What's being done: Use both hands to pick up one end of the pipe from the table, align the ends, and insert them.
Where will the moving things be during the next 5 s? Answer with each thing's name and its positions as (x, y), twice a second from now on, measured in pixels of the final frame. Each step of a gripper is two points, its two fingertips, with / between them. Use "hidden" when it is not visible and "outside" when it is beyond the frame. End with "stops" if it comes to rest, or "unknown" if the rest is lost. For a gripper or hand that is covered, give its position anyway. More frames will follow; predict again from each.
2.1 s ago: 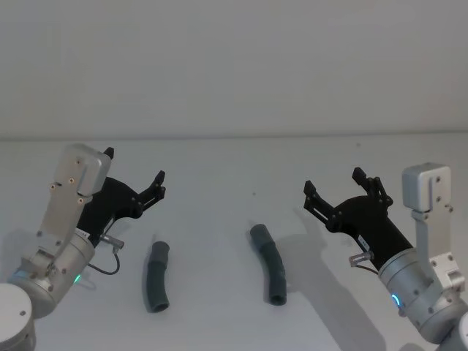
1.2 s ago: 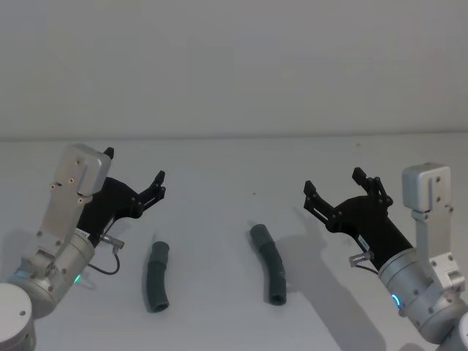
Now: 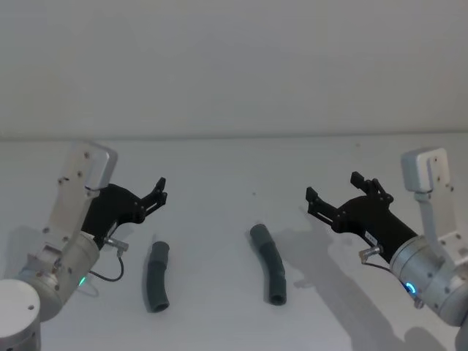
gray hose with white connector: (157, 272) (157, 272) (157, 272) (157, 272) (157, 272) (157, 272) (158, 272) (160, 271) (163, 266) (159, 249) (141, 213)
robot's left gripper: (113, 160)/(161, 181) (121, 188)/(169, 209) (131, 217)/(179, 237) (134, 235)/(185, 250) (135, 252)/(187, 265) (131, 264)/(182, 275) (135, 267)/(184, 277) (147, 265)/(182, 272) (156, 264)/(178, 269) (153, 243)/(168, 248) (135, 206)/(149, 213)
robot's right gripper: (308, 191)/(352, 175) (299, 216)/(339, 200) (295, 229)/(333, 212) (293, 234)/(332, 216) stops

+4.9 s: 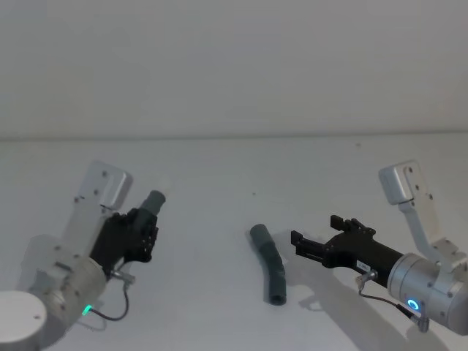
gray hose with white connector: (143, 217) (138, 199) (146, 197) (153, 209) (156, 214) (158, 220) (161, 223) stops
gray hose with open socket: (272, 264) (272, 264) (272, 264) (272, 264) (272, 264) (272, 264) (272, 264) (272, 264) (272, 264) (273, 263) (274, 255)
robot's left gripper: (137, 212)/(151, 218) (133, 192)/(146, 201) (141, 192)/(151, 202) (149, 206)/(155, 218) (149, 214)/(153, 227) (151, 216)/(155, 229) (156, 219)/(160, 232) (157, 220)/(161, 233) (154, 220)/(158, 233) stops
robot's right gripper: (293, 235)/(331, 218) (293, 235)/(331, 218) (288, 236)/(327, 217) (274, 248)/(312, 224) (263, 264)/(302, 238) (253, 268)/(292, 243) (251, 263)/(290, 241) (253, 261)/(292, 241) (257, 261)/(283, 247) (264, 262)/(274, 256) (265, 252)/(273, 246)

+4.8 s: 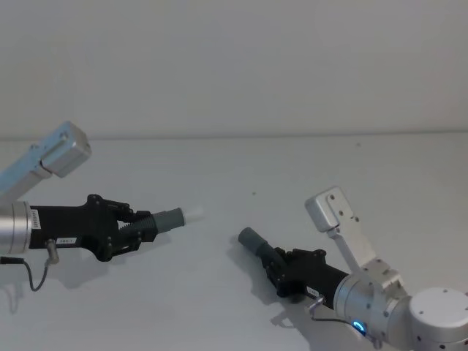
gray hose with white connector: (156, 222) (165, 230) (169, 236) (173, 243) (180, 249) (187, 254) (189, 257) stops
gray hose with open socket: (273, 261) (274, 245) (281, 247) (298, 254) (308, 256) (305, 255) (303, 258) (301, 263) (295, 262) (290, 261) (287, 260)
robot's left gripper: (150, 219)/(155, 231) (159, 224)/(163, 238) (166, 232)/(169, 246) (167, 237)/(169, 251) (177, 243)/(178, 258) (184, 249)/(185, 264) (187, 250)/(188, 265) stops
robot's right gripper: (265, 258)/(273, 253) (265, 244)/(272, 236) (269, 244)/(275, 235) (295, 258)/(298, 247) (305, 261)/(308, 249) (299, 257)/(301, 245) (300, 264)/(302, 251) (300, 268)/(301, 254) (293, 267)/(294, 253) (287, 264)/(289, 251) (284, 264)/(285, 251)

